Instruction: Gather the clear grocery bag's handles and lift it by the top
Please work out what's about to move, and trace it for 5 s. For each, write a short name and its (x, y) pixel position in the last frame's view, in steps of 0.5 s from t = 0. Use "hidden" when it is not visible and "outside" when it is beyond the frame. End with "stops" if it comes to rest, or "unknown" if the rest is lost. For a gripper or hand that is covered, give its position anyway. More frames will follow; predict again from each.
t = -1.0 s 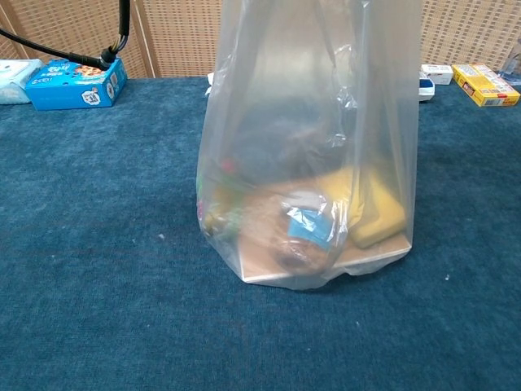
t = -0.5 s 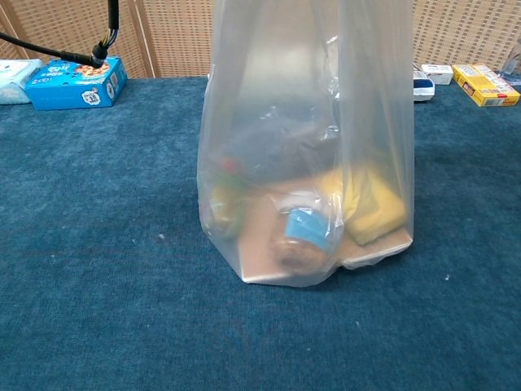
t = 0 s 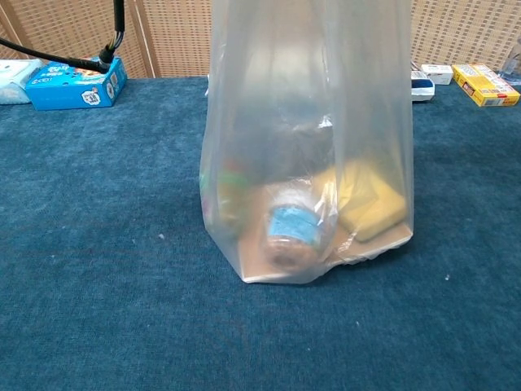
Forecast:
clear plastic grocery bag: (309, 139) (308, 136) (298, 142) (294, 144) (297, 144) (304, 142) (302, 141) (300, 141) (302, 139) (304, 135) (305, 123)

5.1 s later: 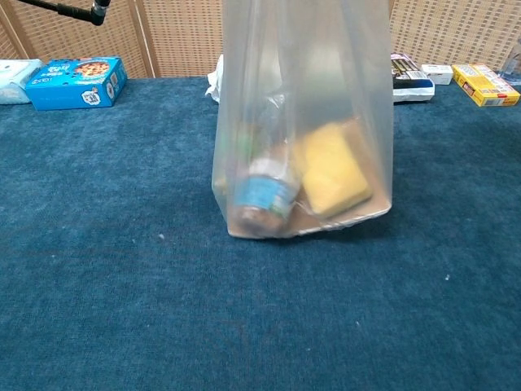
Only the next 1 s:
clear plastic grocery bag: (305, 121) (323, 117) (348, 96)

